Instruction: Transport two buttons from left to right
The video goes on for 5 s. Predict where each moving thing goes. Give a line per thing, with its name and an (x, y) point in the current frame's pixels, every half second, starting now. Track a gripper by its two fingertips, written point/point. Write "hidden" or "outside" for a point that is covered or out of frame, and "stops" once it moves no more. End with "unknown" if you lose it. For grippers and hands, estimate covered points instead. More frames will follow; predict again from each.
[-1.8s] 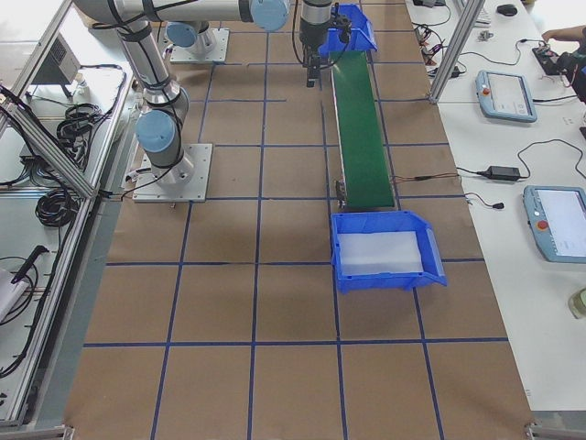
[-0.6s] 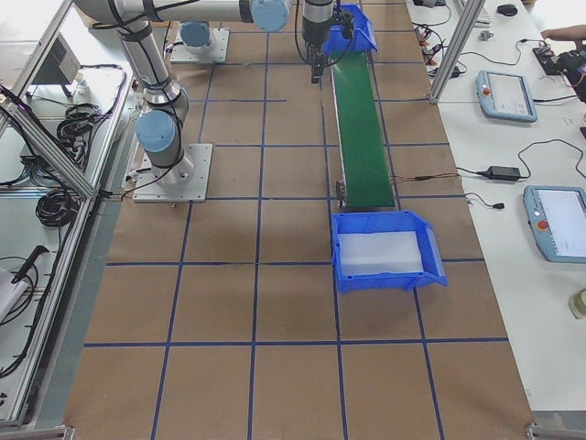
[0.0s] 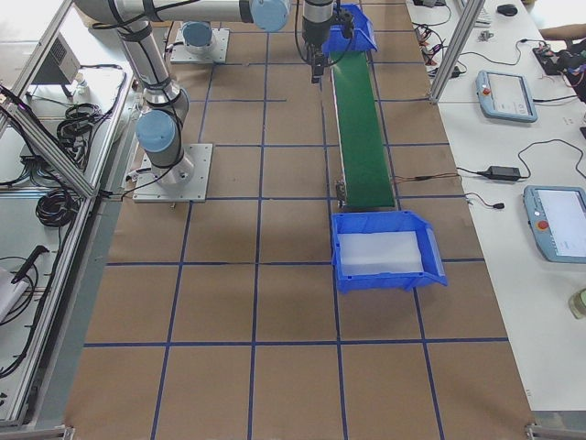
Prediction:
robot's left gripper: outside outside/(347, 3) (352, 3)/(358, 14) (347, 13)/(354, 23) (342, 18)/(351, 28) (340, 19)/(349, 29) (340, 21)/(348, 31) (342, 24)/(348, 30) (345, 23)/(350, 27) (347, 12)/(351, 16) outside/(351, 0)

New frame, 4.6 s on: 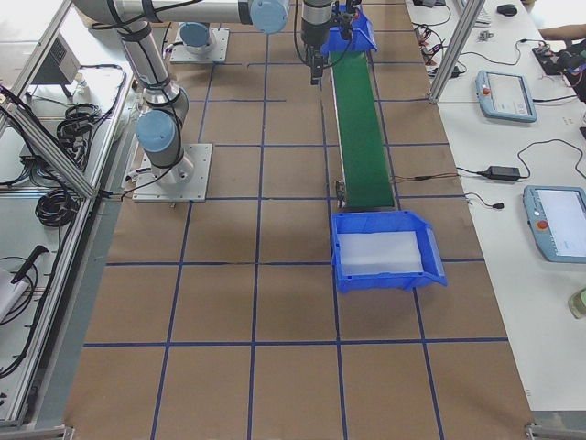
red push button: hidden hidden hidden (355, 29) (353, 48) (351, 66) (351, 73) (352, 76) (353, 78) (353, 81) (353, 84)
robot's left gripper: (347, 8)/(351, 12) outside (349, 1)/(354, 7) (349, 23)/(354, 29) (351, 40)/(355, 46) (349, 36)/(358, 48) (357, 11)/(364, 23) outside/(360, 6) (357, 5)/(359, 17) (355, 15)/(356, 26) (349, 25)/(349, 33)
robot's right gripper: (309, 65)/(314, 84) (309, 65)/(314, 84) (308, 66)/(314, 85) (308, 67)/(313, 86) (308, 67)/(313, 86) (308, 67)/(313, 86) (308, 67)/(313, 86) (308, 67)/(313, 86) (308, 66)/(314, 85) (313, 64)/(320, 83) (318, 63)/(329, 80)

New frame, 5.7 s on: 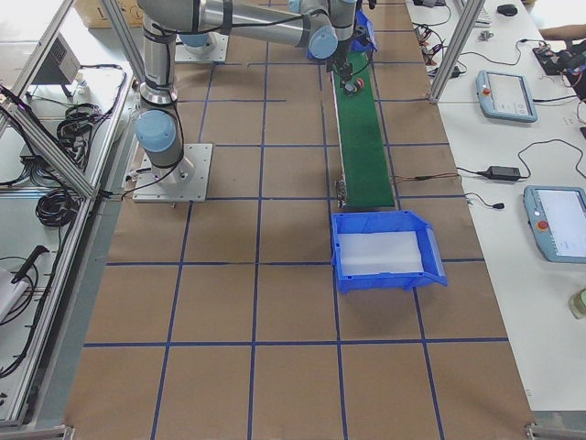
red push button: (353, 86) (353, 89) (354, 92) (354, 95) (355, 97) (355, 99) (359, 103) (367, 107) (371, 122) (368, 154) (360, 192)
robot's left gripper: (347, 30)/(348, 37) (347, 32)/(347, 40) (347, 33)/(347, 40) (350, 27)/(351, 32) (348, 10)/(349, 14) outside (347, 9)/(349, 14) (347, 30)/(349, 35) (348, 40)/(350, 46) (349, 28)/(353, 41) outside/(349, 11)
robot's right gripper: (329, 72)/(341, 86) (335, 75)/(347, 89) (335, 82)/(348, 96) (337, 85)/(350, 99) (340, 88)/(352, 101) (342, 92)/(354, 105) (345, 98)/(352, 105) (355, 101)/(361, 107) (367, 116)/(371, 124) (358, 154)/(361, 164) (344, 192)/(346, 204)

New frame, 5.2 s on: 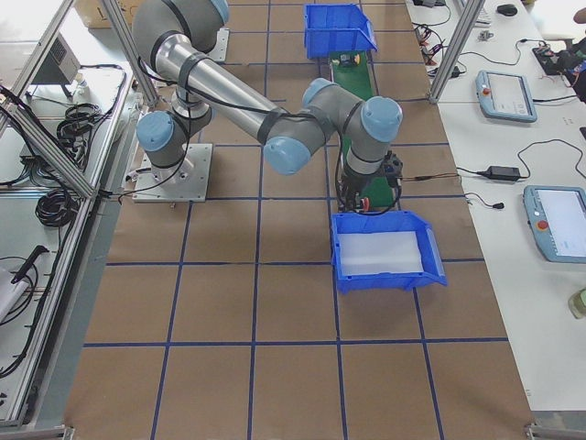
red push button: (357, 204) (361, 219) (366, 233) (369, 245) (369, 251) (368, 255) stops
yellow push button: (349, 60) (349, 62) (350, 64) (350, 66) (350, 68) (351, 70) (351, 72) (352, 74) (352, 76) stops
robot's right gripper: (345, 199)/(347, 211) (362, 222)/(365, 235) (369, 235)/(372, 248) (362, 238)/(365, 250) (362, 244)/(365, 256) (363, 248)/(365, 260) (362, 249)/(364, 261) (361, 249)/(365, 262) (363, 247)/(367, 261) (373, 228)/(377, 242) (379, 181)/(387, 197)

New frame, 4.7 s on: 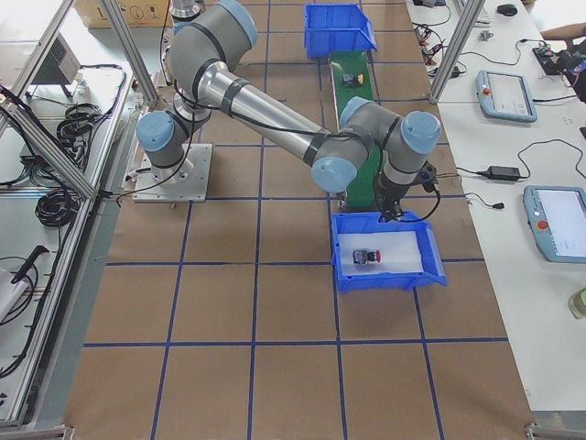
yellow push button: (353, 80) (353, 82) (353, 84) (354, 86) (354, 89) (355, 91) (355, 93) (356, 96) (357, 98) (361, 103) (365, 109)
robot's right gripper: (376, 206)/(382, 222) (380, 155)/(389, 171) (381, 117)/(387, 131) (369, 98)/(371, 111) (362, 82)/(363, 95) (358, 80)/(356, 93) (354, 80)/(351, 92) (351, 83)/(349, 94) (351, 90)/(350, 102) (352, 97)/(351, 107) (355, 101)/(355, 108)

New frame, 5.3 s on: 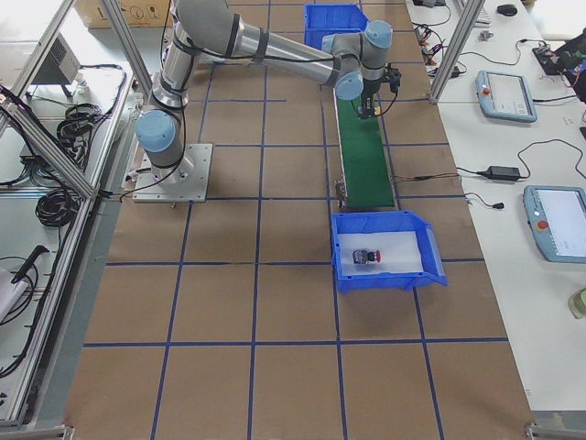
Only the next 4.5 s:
yellow push button: (368, 112) (370, 140) (369, 172) (368, 206) (380, 227) (387, 238) (395, 249) (398, 254) stops
robot's right gripper: (363, 109)/(363, 117) (366, 135)/(368, 144) (361, 170)/(363, 181) (358, 205)/(362, 216) (372, 225)/(375, 237) (378, 239)/(382, 251) (389, 249)/(393, 260) (393, 246)/(397, 258) stops

